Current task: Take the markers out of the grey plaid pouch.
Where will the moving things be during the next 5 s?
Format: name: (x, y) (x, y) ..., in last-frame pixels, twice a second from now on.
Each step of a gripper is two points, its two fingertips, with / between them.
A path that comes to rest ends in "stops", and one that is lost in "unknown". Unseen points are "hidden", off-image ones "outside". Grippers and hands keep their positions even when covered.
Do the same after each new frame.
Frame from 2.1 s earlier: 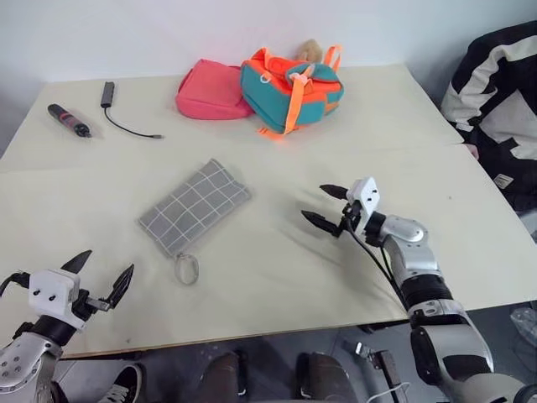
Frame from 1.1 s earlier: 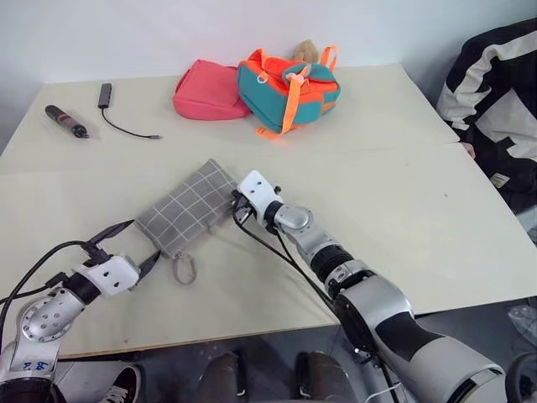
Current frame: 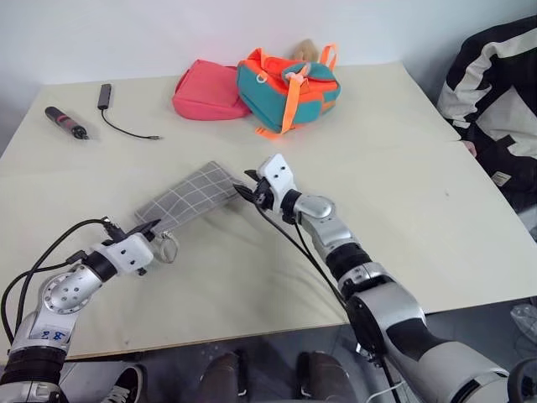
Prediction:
grey plaid pouch: (188, 200) (240, 198) (253, 200) (253, 200) (250, 202) (248, 207) (256, 199) (270, 207) (270, 207) (280, 210) (289, 212)
green highlighter: hidden hidden hidden hidden hidden hidden (249, 201) hidden hidden hidden (283, 207)
left gripper: (161, 219)/(158, 229) (211, 216)/(207, 225) (225, 216)/(221, 225) (225, 218)/(221, 227) (222, 222)/(218, 230) (212, 225)/(209, 231) (206, 215)/(210, 221) (225, 211)/(229, 217) (225, 211)/(229, 217) (235, 216)/(239, 223) (246, 220)/(249, 228)
right gripper: (244, 171)/(232, 185) (244, 234)/(231, 256) (232, 241)/(220, 257) (240, 239)/(238, 243) (290, 210)/(288, 214) (326, 202)/(323, 207) (337, 150)/(325, 164) (261, 196)/(258, 203) (246, 203)/(242, 209) (260, 208)/(255, 217) (274, 213)/(270, 223)

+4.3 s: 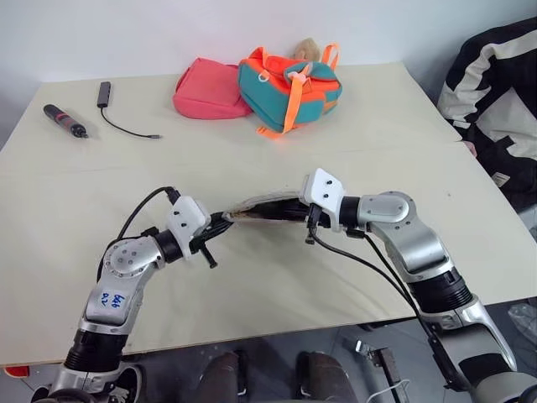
grey plaid pouch: (276, 209) (286, 211) (293, 213) (297, 217) (293, 222) (289, 221) (287, 220) (287, 220) (280, 216) (249, 189) (231, 170)
green highlighter: hidden (283, 207) hidden hidden hidden hidden hidden hidden (283, 207) (313, 177) (342, 179)
left gripper: (231, 213)/(235, 220) (242, 219)/(245, 228) (253, 222)/(256, 229) (262, 226)/(264, 232) (258, 233)/(261, 238) (255, 234)/(258, 238) (255, 236)/(258, 241) (257, 238)/(259, 243) (250, 225)/(253, 229) (223, 207)/(225, 211) (207, 198)/(209, 201)
right gripper: (252, 206)/(246, 212) (273, 212)/(268, 223) (275, 213)/(271, 221) (276, 214)/(273, 222) (273, 217)/(271, 227) (270, 216)/(269, 228) (271, 217)/(271, 230) (273, 221)/(273, 230) (280, 201)/(279, 217) (315, 171)/(308, 190) (343, 170)/(335, 193)

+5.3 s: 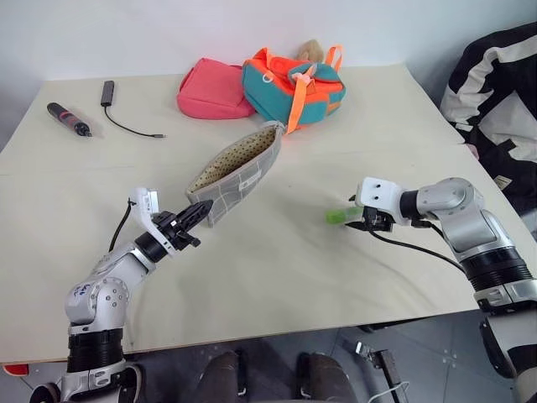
grey plaid pouch: (237, 172) (256, 186) (271, 193) (272, 196) (277, 194) (281, 200) (282, 209) (270, 222) (267, 227) (269, 225) (268, 217)
left gripper: (211, 200)/(213, 203) (229, 208)/(231, 211) (243, 212)/(245, 216) (244, 216)/(246, 219) (245, 212)/(248, 215) (250, 215)/(253, 218) (252, 221)/(255, 226) (242, 232)/(245, 236) (238, 236)/(240, 241) (240, 238)/(242, 242) (238, 231)/(240, 235)
right gripper: (348, 199)/(344, 224) (308, 164)/(301, 192) (283, 173)/(279, 194) (278, 176)/(276, 194) (275, 186)/(273, 197) (268, 197)/(267, 206) (265, 205)/(265, 215) (256, 216)/(257, 228) (251, 221)/(253, 236) (253, 224)/(254, 235) (260, 214)/(260, 223)

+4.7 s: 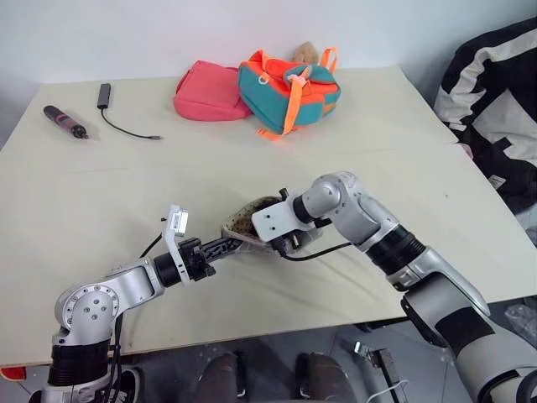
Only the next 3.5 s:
grey plaid pouch: (270, 225) (266, 211) (241, 193) (210, 173) (214, 175) (219, 179) (222, 185) (223, 187)
black marker with red cap: hidden (270, 207) (275, 185) (281, 158) (288, 172) (296, 189) (300, 200) (301, 205)
left gripper: (241, 238)/(243, 243) (236, 226)/(238, 230) (204, 196)/(207, 200) (166, 161)/(169, 165) (171, 168)/(180, 180) (179, 178)/(194, 201) (178, 186)/(204, 222) (140, 215)/(173, 239)
right gripper: (254, 227)/(255, 235) (264, 205)/(263, 215) (272, 181)/(269, 193) (279, 156)/(273, 171) (285, 167)/(281, 187) (293, 180)/(292, 206) (295, 181)/(294, 220) (324, 209)/(312, 240)

